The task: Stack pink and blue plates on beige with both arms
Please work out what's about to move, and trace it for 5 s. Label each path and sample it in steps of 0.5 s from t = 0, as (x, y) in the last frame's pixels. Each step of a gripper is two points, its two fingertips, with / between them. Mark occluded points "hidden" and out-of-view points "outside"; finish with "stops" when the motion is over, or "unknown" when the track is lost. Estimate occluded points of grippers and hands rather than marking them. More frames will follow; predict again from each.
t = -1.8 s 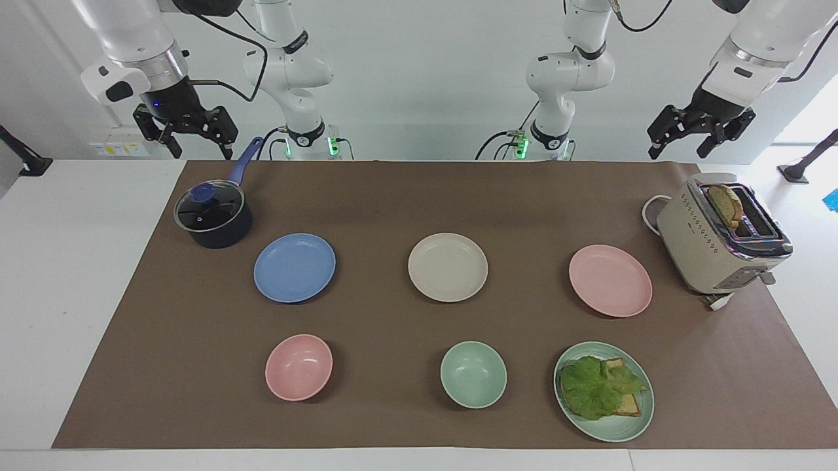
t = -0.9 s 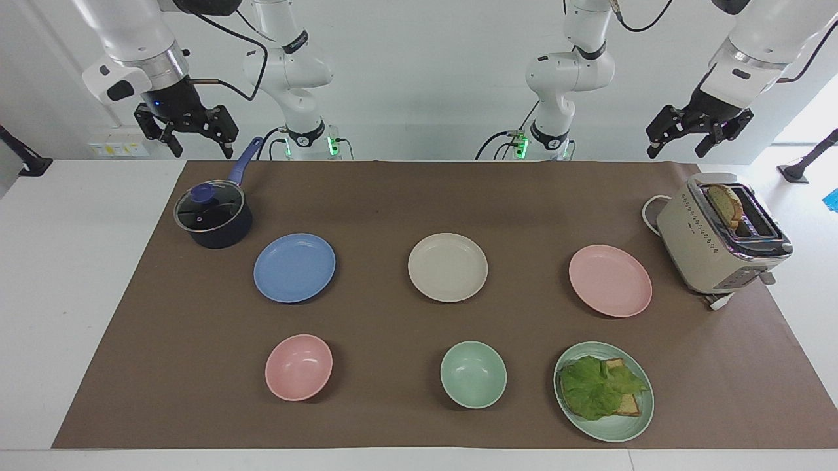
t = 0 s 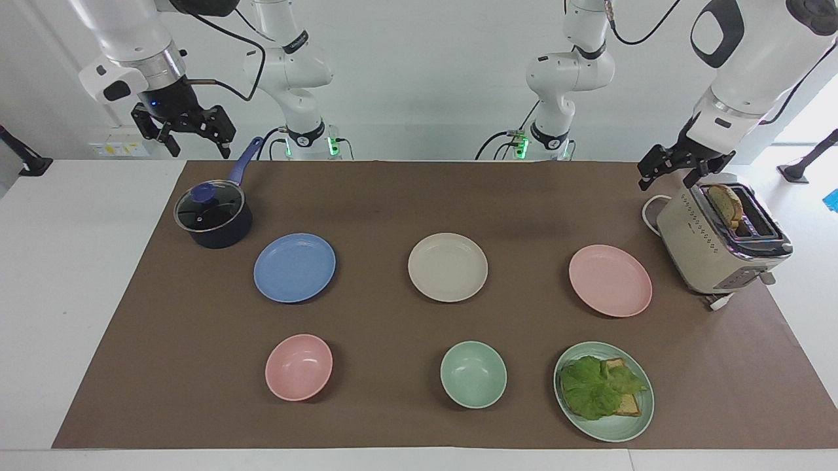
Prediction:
pink plate: (610, 280) (610, 280) (610, 280) (610, 280) (610, 280) (610, 280) (610, 280) (606, 276) (600, 264) (541, 256) (486, 248)
robot's left gripper: (645, 188)/(686, 185) (643, 218)/(680, 214) (635, 254)/(669, 249) (630, 266)/(662, 261) (626, 267)/(657, 262) (628, 268)/(655, 263) (627, 270)/(649, 266) (637, 269)/(639, 269) (646, 249)/(648, 249) (580, 246)/(581, 246) (524, 239)/(525, 239)
robot's right gripper: (178, 153)/(225, 155) (179, 153)/(225, 155) (179, 154)/(226, 156) (179, 154)/(226, 156) (180, 153)/(226, 155) (180, 153)/(226, 155) (180, 153)/(227, 154) (180, 152)/(227, 154) (181, 153)/(227, 155) (188, 174)/(233, 176) (213, 220)/(254, 220)

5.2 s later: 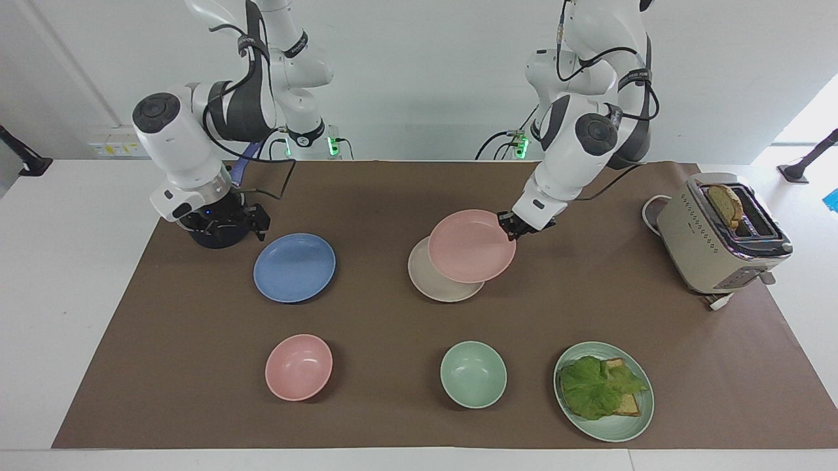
pink plate: (471, 246) (457, 249) (448, 251) (447, 261) stops
blue plate: (295, 267) (295, 267) (295, 267) (295, 267) (298, 270) (302, 262) (326, 249) (378, 245) (423, 252) (442, 259) (443, 263)
robot's left gripper: (512, 239)/(513, 239) (498, 245)/(500, 245) (484, 245)/(486, 245) (483, 248)/(490, 248) (474, 247)/(507, 247) (549, 255)/(586, 253) (616, 244)/(657, 242) (644, 212)/(688, 209) (653, 182)/(698, 178) stops
robot's right gripper: (221, 238)/(261, 238) (233, 262)/(270, 261) (245, 273)/(279, 272) (245, 274)/(275, 273) (260, 275)/(263, 275) (257, 265)/(259, 265) (277, 252)/(279, 252) (341, 248)/(343, 248) (386, 252)/(388, 252) (404, 261)/(406, 261) (403, 265)/(405, 265)

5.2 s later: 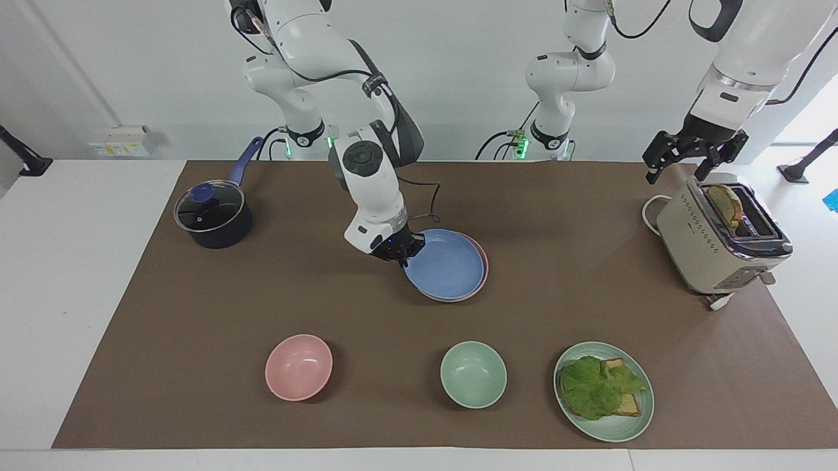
robot's right gripper: (403, 265)/(404, 265) (406, 263)/(407, 262) (407, 262)/(409, 262) (401, 263)/(414, 261) (385, 264)/(421, 259) (331, 268)/(372, 265) (302, 222)/(347, 224) (257, 181)/(304, 186) (205, 150)/(250, 160) (164, 142)/(209, 151) (181, 157)/(226, 164)

